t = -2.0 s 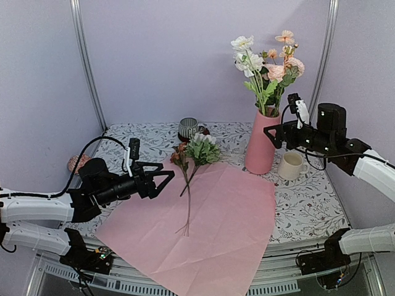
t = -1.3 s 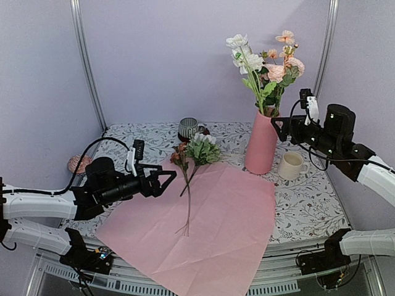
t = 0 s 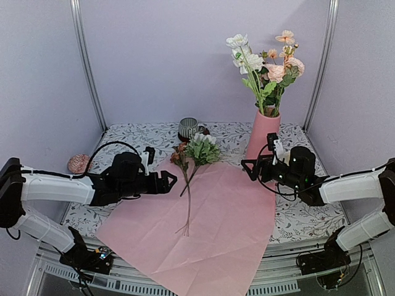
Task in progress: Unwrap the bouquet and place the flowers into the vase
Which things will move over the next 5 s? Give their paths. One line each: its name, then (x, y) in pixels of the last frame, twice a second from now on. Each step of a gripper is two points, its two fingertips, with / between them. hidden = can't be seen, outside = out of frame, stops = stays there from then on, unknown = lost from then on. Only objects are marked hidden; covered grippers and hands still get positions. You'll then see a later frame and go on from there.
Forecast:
orange rose stem: (184, 175) (184, 175) (184, 175) (184, 175) (186, 177) (186, 178) (181, 178) (161, 169) (164, 152) (172, 131) (185, 126)
robot's left gripper: (158, 179)/(176, 179) (169, 178)/(183, 178) (173, 177)/(186, 176) (176, 177)/(189, 176) (178, 179)/(189, 179) (182, 183)/(188, 183) (180, 178)/(180, 178) (163, 167)/(163, 167) (163, 165)/(163, 165) (171, 153)/(171, 153) (180, 157)/(180, 157)
robot's right gripper: (242, 162)/(258, 157) (243, 157)/(259, 152) (243, 158)/(260, 153) (243, 157)/(260, 152) (243, 158)/(259, 153) (243, 158)/(259, 153) (242, 159)/(259, 154) (242, 159)/(259, 154) (237, 160)/(251, 152) (210, 165)/(214, 151) (187, 156)/(189, 148)

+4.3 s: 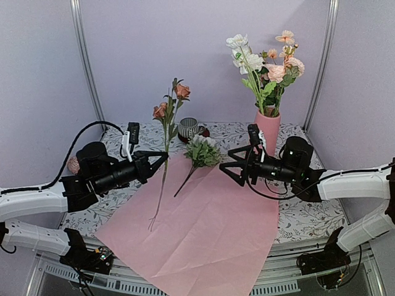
orange rose stem: (168, 133) (180, 128) (191, 128) (190, 130) (252, 88) (283, 60) (298, 43) (292, 42) (292, 42) (291, 49) (290, 61)
robot's left gripper: (167, 155)/(167, 155) (178, 155)/(178, 155) (184, 162)/(184, 162) (184, 160)/(185, 164) (171, 153)/(178, 169) (166, 153)/(174, 167) (166, 154)/(174, 168) stops
robot's right gripper: (220, 167)/(228, 154) (192, 157)/(194, 147) (183, 151)/(184, 146) (180, 151)/(180, 151) (232, 109)/(232, 109) (302, 57)/(303, 57) (289, 51)/(290, 51) (285, 48)/(285, 48) (287, 43)/(288, 43) (280, 58)/(281, 58) (283, 72)/(284, 72)

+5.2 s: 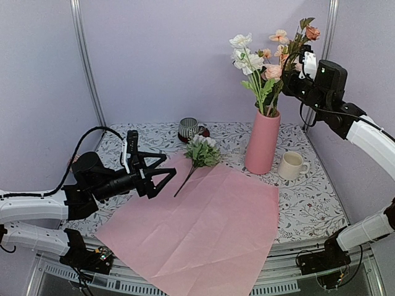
orange rose stem: (290, 66) (290, 65) (309, 48) (301, 48) (282, 61) (263, 73) (247, 83) (246, 84) (245, 85) (244, 86) (248, 82)
robot's left gripper: (166, 157)/(175, 171) (166, 157)/(175, 171) (168, 159)/(178, 173) (170, 157)/(179, 172) (202, 152)/(208, 174) (226, 171)/(227, 191) (216, 175)/(215, 201) (219, 171)/(220, 194) (222, 182)/(224, 191) (222, 191)/(222, 191) (218, 191)/(221, 200)
robot's right gripper: (284, 73)/(285, 74) (285, 73)/(286, 73) (311, 49)/(312, 50) (294, 54)/(295, 54) (246, 105)/(246, 104) (238, 104)/(238, 104) (238, 104)/(238, 104) (236, 105)/(236, 105) (236, 105)/(236, 105) (236, 106)/(236, 106) (238, 102)/(238, 102)

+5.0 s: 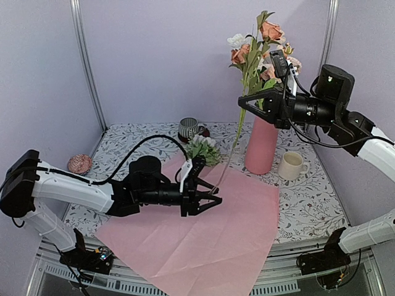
orange rose stem: (248, 82) (251, 80) (251, 80) (257, 81) (254, 81) (251, 81) (262, 75) (274, 67) (264, 80) (261, 82) (263, 85)
robot's left gripper: (218, 191)/(221, 200) (216, 191)/(220, 204) (218, 194)/(218, 194) (223, 193)/(223, 193) (210, 188)/(210, 200) (203, 166)/(212, 182) (184, 173)/(195, 189) (195, 162)/(208, 181) (211, 165)/(222, 180) (221, 166)/(227, 174) (225, 172)/(225, 172)
robot's right gripper: (238, 102)/(238, 102) (240, 100)/(240, 100) (240, 102)/(240, 102) (246, 102)/(246, 101) (247, 106)/(247, 106) (241, 102)/(241, 102) (256, 87)/(256, 87) (251, 90)/(251, 90) stops

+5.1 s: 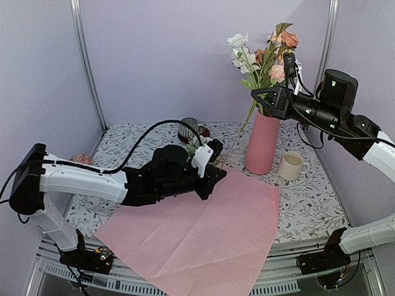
orange rose stem: (264, 85) (266, 88) (281, 71) (297, 53) (313, 35) (299, 34) (289, 40) (287, 54) (284, 65) (280, 72) (276, 80)
robot's left gripper: (225, 173)/(225, 173) (229, 175)/(229, 175) (212, 177)/(228, 188) (189, 171)/(208, 181) (178, 169)/(197, 177) (176, 169)/(196, 177) (174, 167)/(194, 175) (173, 169)/(192, 177) (172, 170)/(191, 178) (169, 170)/(188, 178) (165, 171)/(184, 177)
robot's right gripper: (252, 93)/(252, 93) (255, 96)/(255, 96) (267, 86)/(267, 86) (299, 69)/(300, 69) (306, 44)/(307, 44) (291, 44)/(292, 44) (284, 45)/(284, 45) (284, 56)/(285, 56) (273, 80)/(274, 80) (273, 89)/(274, 89) (266, 99)/(284, 99)

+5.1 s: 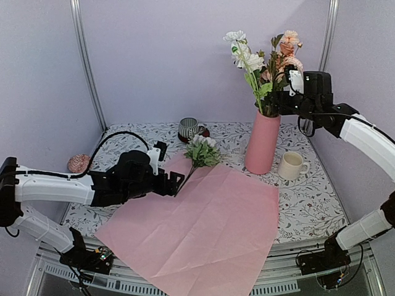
white and lilac flower bunch: (200, 156) (200, 156) (200, 156) (201, 155) (189, 133) (187, 119) (184, 111) (181, 110) (186, 112) (191, 113) (199, 113)
robot's left gripper: (164, 172)/(183, 177) (170, 170)/(181, 172) (180, 175)/(190, 178) (185, 180)/(189, 181) (180, 166)/(180, 166) (176, 161)/(177, 161) (180, 159)/(181, 159) (182, 161)/(182, 161) (188, 166)/(188, 167) (190, 166)/(191, 166) (186, 162)/(196, 178)
robot's right gripper: (268, 98)/(287, 98) (259, 131)/(272, 126) (240, 158)/(250, 149) (238, 157)/(248, 148) (238, 156)/(248, 148) (227, 162)/(235, 151) (197, 171)/(204, 159) (186, 154)/(189, 148) (180, 155)/(181, 152) (180, 153)/(180, 152) (189, 153)/(189, 153)

